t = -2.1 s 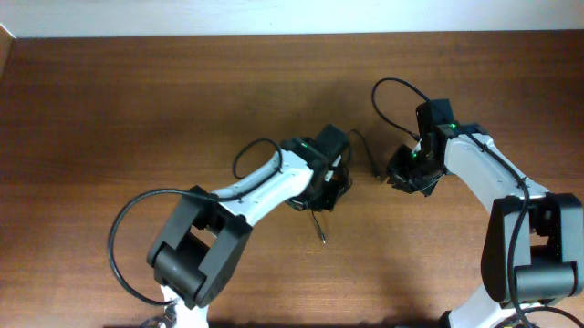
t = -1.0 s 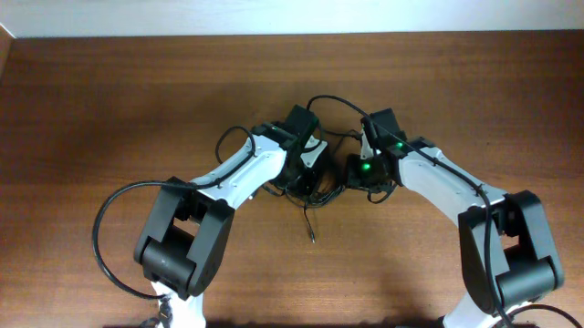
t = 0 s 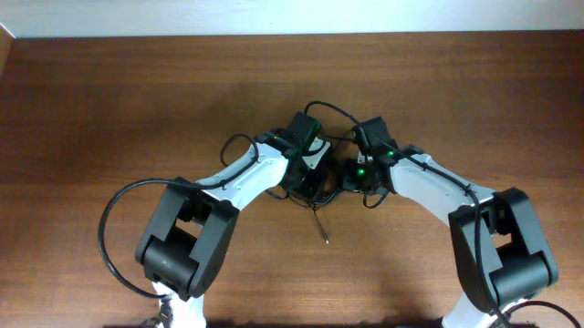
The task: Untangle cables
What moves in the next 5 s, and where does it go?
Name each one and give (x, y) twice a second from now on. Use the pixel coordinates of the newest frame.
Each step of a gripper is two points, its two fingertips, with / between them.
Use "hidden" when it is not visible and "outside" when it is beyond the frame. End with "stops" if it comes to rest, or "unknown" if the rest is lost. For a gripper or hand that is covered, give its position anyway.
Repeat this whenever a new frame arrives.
tangled black cables: (318, 184) (334, 184) (348, 185) (349, 182) (351, 179) (347, 176) (336, 174) stops
robot's left gripper: (308, 187)/(322, 192) (299, 181)/(316, 186) (290, 178)/(304, 182) (313, 167)/(333, 174) (323, 170)/(323, 170) (319, 168)/(319, 168) (306, 166)/(309, 168) (304, 165)/(310, 167) stops
robot's right gripper: (348, 182)/(355, 183) (391, 202)/(397, 203) (408, 200)/(425, 203) (397, 202)/(416, 206) (407, 198)/(413, 200) (461, 154)/(461, 154) (391, 169)/(412, 172) (357, 149)/(370, 148) (353, 156)/(364, 153) (354, 168)/(366, 165) (362, 164)/(362, 164)

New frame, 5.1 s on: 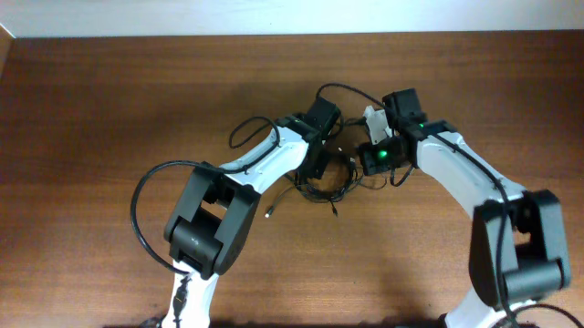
tangled black cables: (331, 175) (332, 173) (332, 173) (332, 172) (332, 170) (333, 169) (340, 169) (343, 173) (340, 178) stops
robot's left gripper: (302, 163)/(309, 166) (304, 162)/(311, 165) (302, 162)/(311, 165) (302, 162)/(311, 165) (302, 161)/(311, 165) (302, 161)/(311, 165) (303, 161)/(311, 164) (306, 161)/(311, 164) (298, 170)/(324, 181) (247, 143)/(260, 143) (243, 145)/(244, 145)
robot's right gripper: (364, 161)/(364, 161) (360, 162)/(376, 157) (367, 160)/(383, 155) (362, 159)/(376, 155) (368, 149)/(378, 146) (367, 145)/(376, 143) (383, 137)/(383, 137) (434, 130)/(434, 130) (387, 149)/(424, 143) (366, 171)/(385, 169) (312, 187)/(313, 186)

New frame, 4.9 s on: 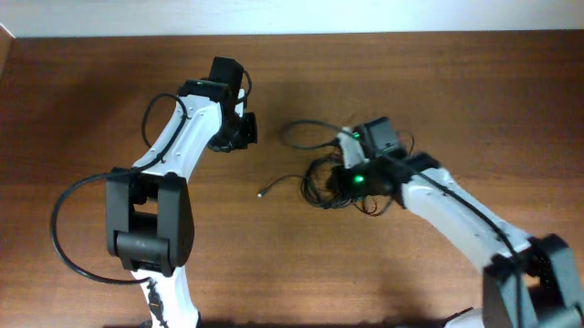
tangled black cables: (339, 178) (340, 176) (341, 174) (341, 173) (340, 171) (327, 172) (319, 168) (318, 159) (316, 151) (314, 155) (316, 157)
robot's left gripper: (243, 145)/(244, 145) (242, 145)/(245, 145) (241, 145)/(246, 144) (241, 145)/(248, 144) (241, 145)/(248, 144) (252, 143)/(252, 143) (270, 142)/(276, 141) (294, 156)/(302, 155) (302, 160)/(308, 159) (280, 155)/(297, 150) (297, 156)/(312, 150)
robot's right gripper: (328, 184)/(328, 184) (301, 188)/(314, 186) (325, 201)/(335, 203) (330, 199)/(336, 201) (324, 196)/(326, 197) (303, 195)/(303, 195) (308, 194)/(308, 194) (319, 164)/(319, 164) (323, 110)/(323, 110) (319, 121)/(319, 121) (318, 129)/(318, 129)

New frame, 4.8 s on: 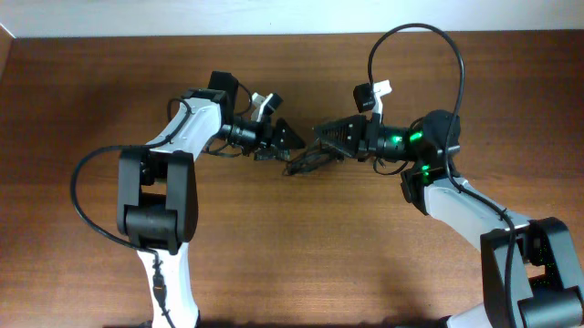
tangled black cables: (314, 159) (316, 155) (311, 153) (310, 158) (313, 168) (316, 175) (315, 178) (313, 178) stops
robot's left gripper: (291, 153)/(305, 145) (318, 166)/(326, 166) (285, 165)/(301, 166) (272, 163)/(287, 163) (267, 162)/(282, 162) (268, 161)/(279, 161) (291, 162)/(294, 162) (290, 163)/(290, 163) (296, 165)/(298, 165) (287, 164)/(287, 164) (283, 164)/(288, 164)
robot's right gripper: (317, 131)/(317, 131) (321, 126)/(321, 126) (325, 107)/(325, 107) (355, 125)/(355, 125) (358, 175)/(358, 175) (409, 216)/(420, 221) (386, 211)/(412, 216) (341, 175)/(357, 178) (332, 196)/(332, 196) (343, 166)/(346, 167) (342, 187)/(342, 187)

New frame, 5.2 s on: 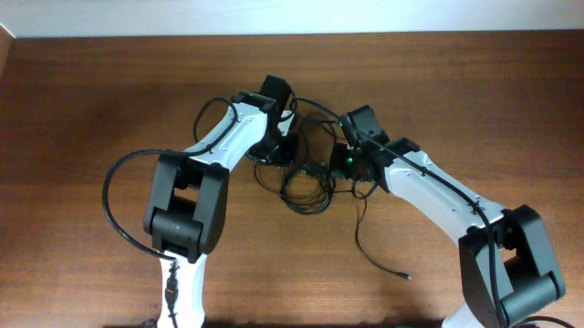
robot's left gripper: (282, 164)/(289, 164) (281, 163)/(290, 164) (284, 160)/(301, 161) (271, 159)/(295, 161) (280, 160)/(292, 161) (285, 160)/(303, 162) stops
robot's right gripper: (337, 164)/(344, 165) (319, 179)/(330, 181) (328, 183)/(328, 183) (322, 187)/(338, 187) (327, 192)/(337, 192) (332, 185)/(336, 186) (325, 193)/(332, 193) (324, 189)/(344, 190) (343, 218)/(345, 218) (322, 211)/(322, 211) (327, 197)/(327, 197)

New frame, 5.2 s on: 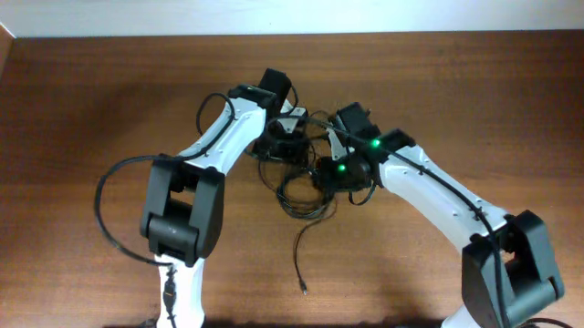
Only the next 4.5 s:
tangled black cables: (305, 184) (305, 184) (305, 184) (305, 184) (305, 183) (306, 163) (304, 152) (303, 149) (307, 156) (307, 183)
robot's left gripper: (284, 160)/(307, 164) (262, 150)/(285, 151) (251, 148)/(284, 147) (250, 148)/(285, 147) stops
robot's right gripper: (316, 184)/(332, 183) (311, 167)/(326, 164) (320, 163)/(330, 160) (320, 160)/(328, 159) (325, 161)/(326, 161) (335, 125)/(335, 125) (362, 113)/(363, 113) (370, 110)/(370, 110) (393, 142)/(393, 142) (392, 185)/(392, 185)

